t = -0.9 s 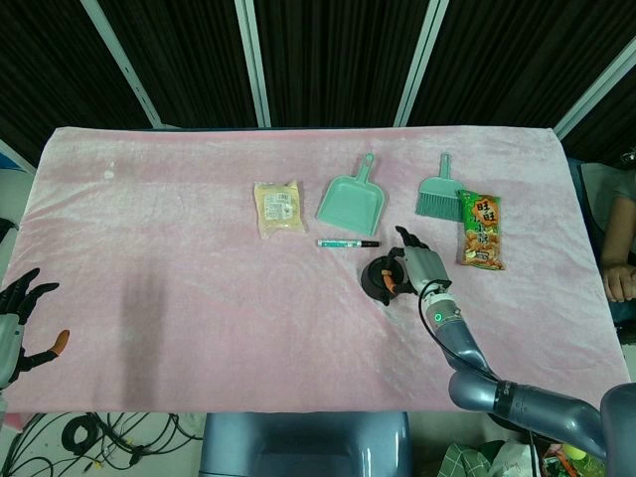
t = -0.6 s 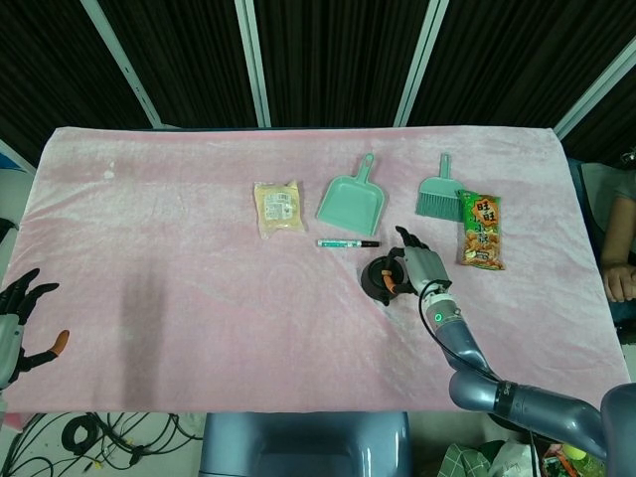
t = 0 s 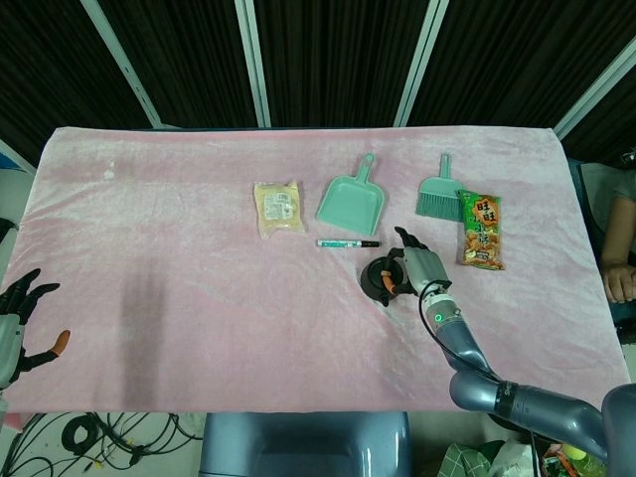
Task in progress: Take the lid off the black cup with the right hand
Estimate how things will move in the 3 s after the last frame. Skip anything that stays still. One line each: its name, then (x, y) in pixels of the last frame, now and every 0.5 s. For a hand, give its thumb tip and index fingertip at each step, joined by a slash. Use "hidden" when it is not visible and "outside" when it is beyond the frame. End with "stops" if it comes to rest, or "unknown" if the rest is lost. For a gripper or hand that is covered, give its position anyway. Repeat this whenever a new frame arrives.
black round lid: (386, 272) (383, 272) (383, 272) (412, 267) (448, 286) (459, 309) (457, 313)
right robot hand: (383, 272)/(386, 268) (381, 272)/(384, 268) (381, 267)/(384, 264) (411, 264)/(414, 260) (447, 283)/(450, 279) (459, 308)/(462, 296) (457, 316)/(461, 272)

